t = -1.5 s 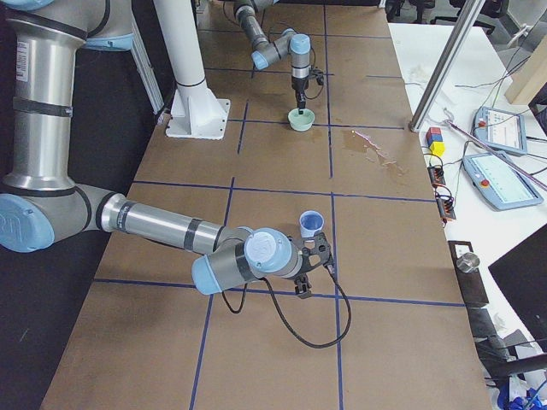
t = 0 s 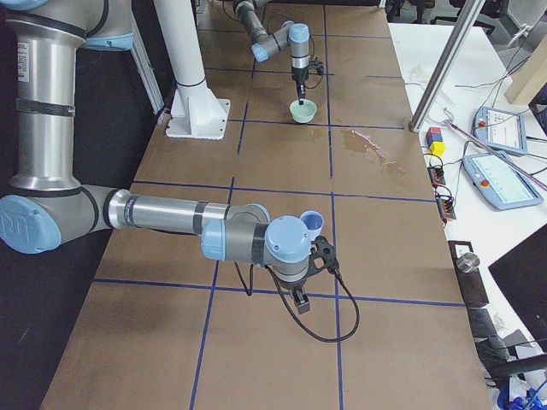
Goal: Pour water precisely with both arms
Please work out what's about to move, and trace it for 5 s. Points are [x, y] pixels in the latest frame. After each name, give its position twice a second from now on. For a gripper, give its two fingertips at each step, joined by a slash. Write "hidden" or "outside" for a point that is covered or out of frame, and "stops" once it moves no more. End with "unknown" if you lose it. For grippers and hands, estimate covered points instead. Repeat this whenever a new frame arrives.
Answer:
light green bowl: [303, 111] [304, 97] [305, 82] [306, 64] [304, 53] [300, 48] stops
robot's left gripper: [301, 109]/[301, 109] [304, 91]/[304, 91] [305, 76]/[305, 76] [306, 61]/[306, 62] [304, 48]/[304, 49] [301, 46]/[301, 46] [299, 46]/[299, 47] [303, 38]/[303, 40] [310, 23]/[309, 28] [315, 10]/[313, 16] outside/[312, 4]
robot's right gripper: [287, 273]/[300, 304] [286, 273]/[299, 303] [287, 271]/[300, 302] [287, 272]/[300, 302] [287, 271]/[300, 302] [287, 271]/[300, 301] [287, 269]/[301, 299] [287, 269]/[301, 299] [290, 266]/[302, 297] [293, 260]/[300, 291] [292, 255]/[299, 285]

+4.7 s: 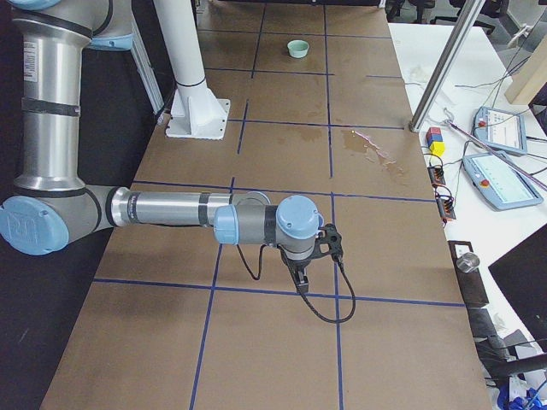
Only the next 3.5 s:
robot's left gripper: [316, 3]/[314, 10] outside outside stops

